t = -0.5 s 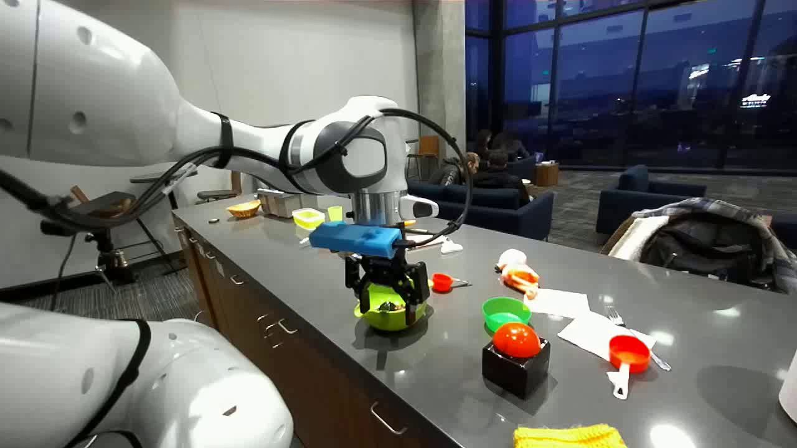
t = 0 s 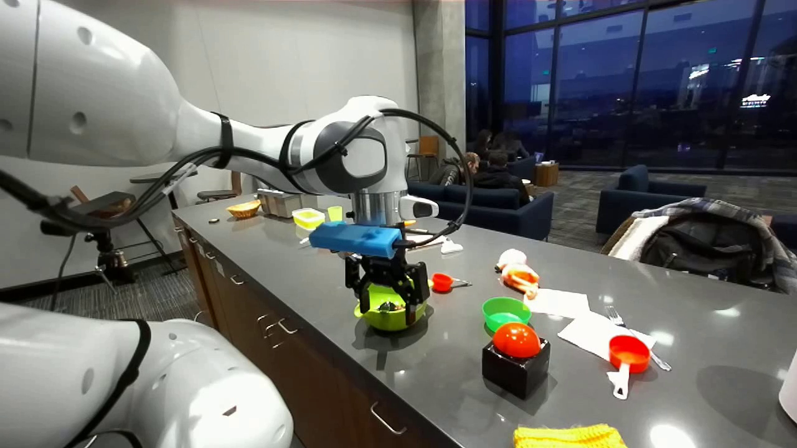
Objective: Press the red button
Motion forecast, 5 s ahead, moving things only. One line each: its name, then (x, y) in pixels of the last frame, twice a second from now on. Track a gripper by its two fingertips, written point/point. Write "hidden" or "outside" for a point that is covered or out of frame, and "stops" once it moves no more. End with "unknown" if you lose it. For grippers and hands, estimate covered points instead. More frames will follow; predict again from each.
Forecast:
gripper: (410, 323)/(368, 312) (430, 323)/(386, 312) (488, 297)/(443, 286) (498, 292)/(457, 281) (506, 295)/(463, 284) (528, 303)/(482, 291) (534, 305)/(497, 295) (523, 308)/(513, 305) (517, 318)/(516, 318) (515, 331)/(515, 331) (514, 330)/(514, 330)

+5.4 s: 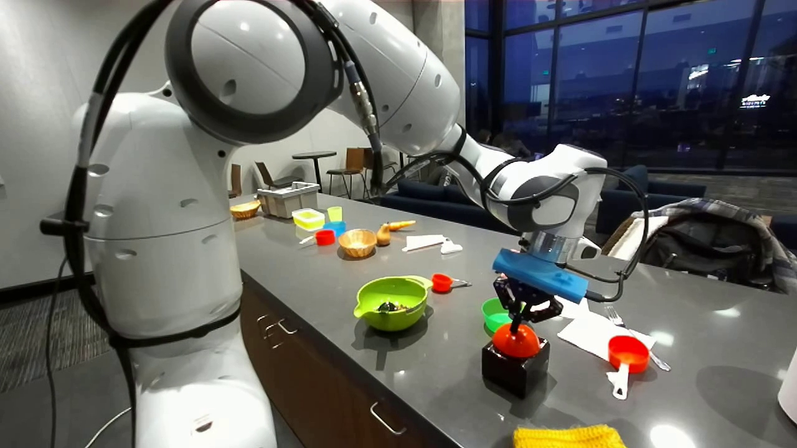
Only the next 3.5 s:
gripper: (514, 331)/(514, 331) (514, 331)/(513, 330) (513, 329)/(513, 328) (513, 327)/(513, 327) (513, 326)/(513, 325) (511, 307)/(511, 307) (494, 279)/(494, 279) (463, 265)/(453, 263)

